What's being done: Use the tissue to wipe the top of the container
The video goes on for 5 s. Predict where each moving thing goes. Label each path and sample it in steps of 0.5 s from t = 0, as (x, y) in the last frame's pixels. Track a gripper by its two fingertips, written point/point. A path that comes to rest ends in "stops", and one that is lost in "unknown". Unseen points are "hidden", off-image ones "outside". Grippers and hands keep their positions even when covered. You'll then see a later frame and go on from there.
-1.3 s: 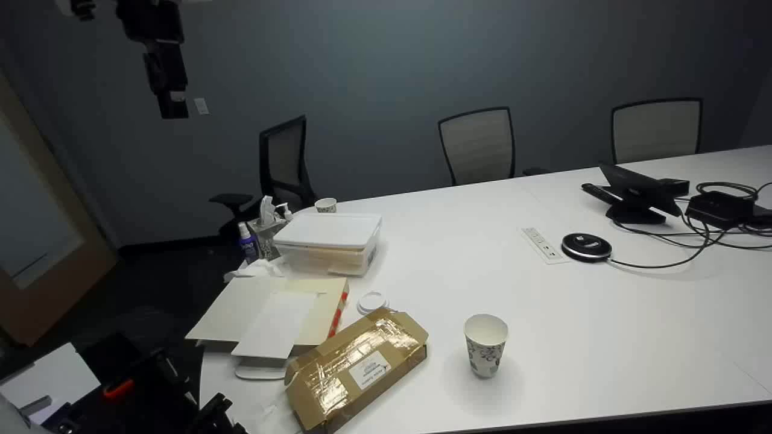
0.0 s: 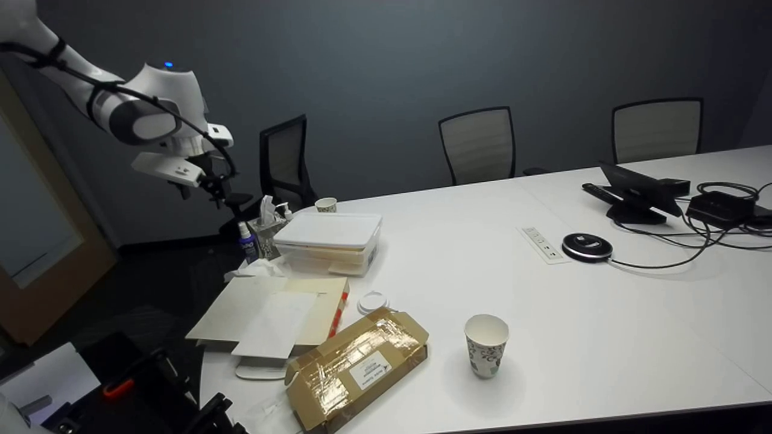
white tissue: (256, 271) (256, 271) (256, 271) (256, 271) (256, 271) (256, 271) (258, 271) (258, 269) (260, 258) (267, 242) (283, 231)
gripper: (222, 205)/(190, 197) (219, 244)/(186, 238) (244, 270)/(213, 265) (254, 268)/(225, 266) (262, 267)/(233, 265) (263, 273)/(238, 273) (257, 274)/(248, 274) (253, 269)/(253, 269) (250, 252)/(250, 252) (265, 226)/(264, 226) (293, 218)/(292, 218)

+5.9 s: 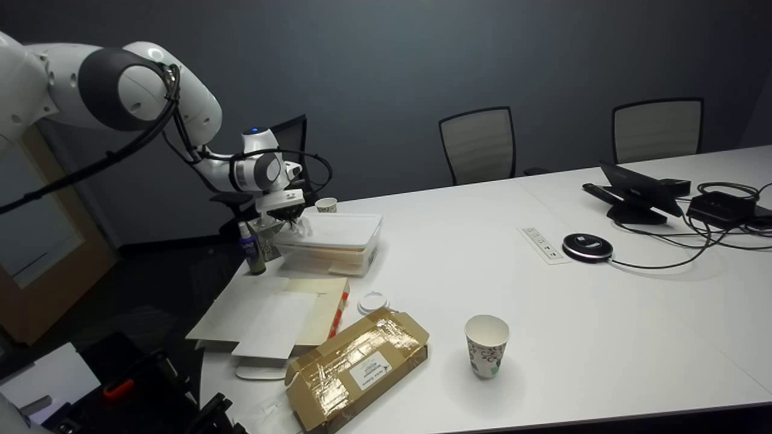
white tissue: (294, 231) (299, 227) (306, 223) (319, 224) (318, 225) (300, 225) (286, 223) (287, 223) (297, 223) (308, 223) (315, 225)
gripper: (295, 225)/(295, 225) (298, 226)/(298, 226) (310, 218)/(310, 218) (327, 222)/(326, 222) (322, 222)/(322, 222) (295, 222)/(294, 222) (273, 221)/(272, 221) (281, 216)/(280, 216) (297, 217)/(297, 217) (312, 222)/(311, 222) (321, 227)/(320, 227)

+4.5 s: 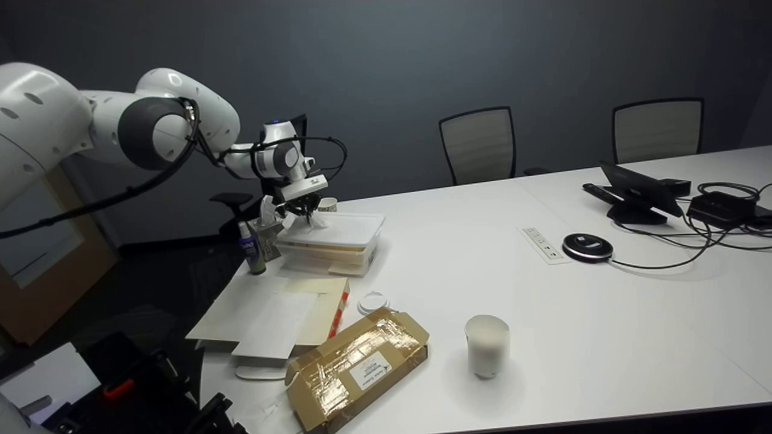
white tissue: (308, 223) (314, 225) (311, 227) (299, 228) (287, 222) (275, 213) (235, 230) (221, 254) (232, 266) (252, 267) (265, 261)
gripper: (311, 221)/(311, 221) (321, 227)/(320, 227) (314, 231)/(313, 232) (296, 232)/(295, 232) (288, 218)/(288, 218) (275, 199)/(275, 199) (231, 212)/(230, 212) (208, 236)/(207, 236) (229, 253)/(228, 252) (251, 256)/(250, 256) (263, 248)/(262, 248)

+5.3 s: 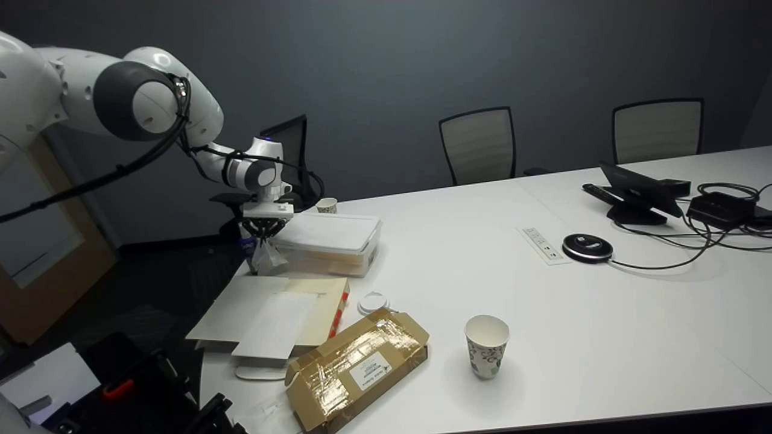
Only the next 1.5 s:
gripper: (265, 245)/(264, 245) (273, 245)/(256, 246) (276, 224)/(247, 225) (258, 200)/(227, 196)

